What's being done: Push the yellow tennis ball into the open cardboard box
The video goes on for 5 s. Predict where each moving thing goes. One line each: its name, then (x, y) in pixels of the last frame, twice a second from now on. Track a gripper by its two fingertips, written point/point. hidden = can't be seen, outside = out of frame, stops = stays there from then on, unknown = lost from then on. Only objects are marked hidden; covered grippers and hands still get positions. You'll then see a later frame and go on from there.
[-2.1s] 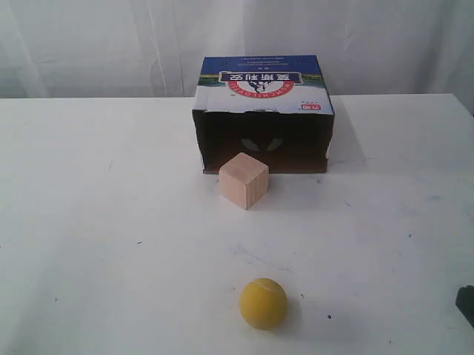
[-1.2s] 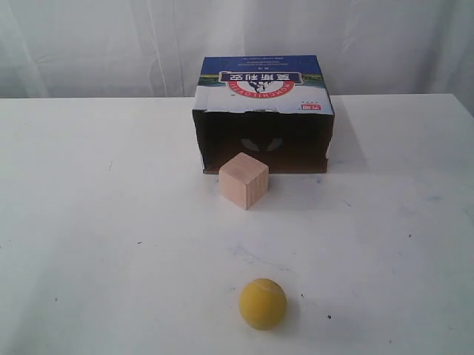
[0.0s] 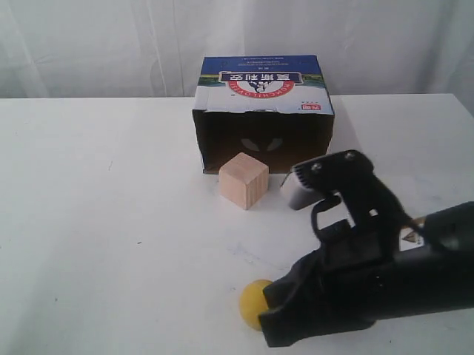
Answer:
yellow tennis ball: (262, 305) (264, 307) (266, 306) (275, 302) (278, 293) (284, 282) (292, 270) (297, 259) (302, 245) (308, 233) (312, 226)
robot's right gripper: (270, 299)/(270, 299) (248, 294)/(248, 294) (250, 300)/(250, 300) (278, 272)/(278, 271) (272, 287)/(272, 287) (289, 270)/(289, 270) (301, 239)/(301, 239) (287, 248)/(287, 248) (298, 238)/(298, 238) (315, 204)/(315, 204) (314, 217)/(314, 217)

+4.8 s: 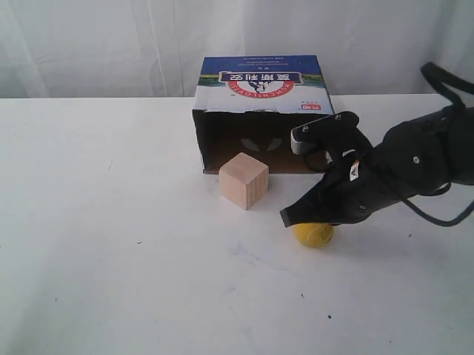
yellow tennis ball: (313, 229) (311, 223) (313, 217) (315, 210) (307, 187) (265, 132) (233, 117) (249, 124) (259, 126) (263, 123) (261, 118)
robot's right gripper: (317, 212)/(317, 212) (312, 214)/(312, 214) (314, 206)/(314, 206) (335, 223)/(335, 223) (330, 217)/(330, 217) (333, 154)/(333, 154) (373, 200)/(373, 200) (418, 211)/(418, 211) (446, 248)/(446, 248) (459, 283)/(459, 283) (466, 292)/(466, 292)

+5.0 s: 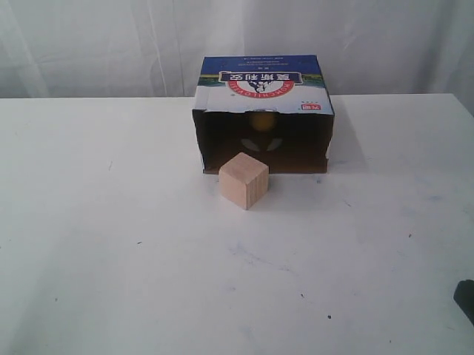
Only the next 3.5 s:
yellow tennis ball: (263, 118) (237, 108) (225, 109) (230, 109) (231, 108) (226, 108) stops

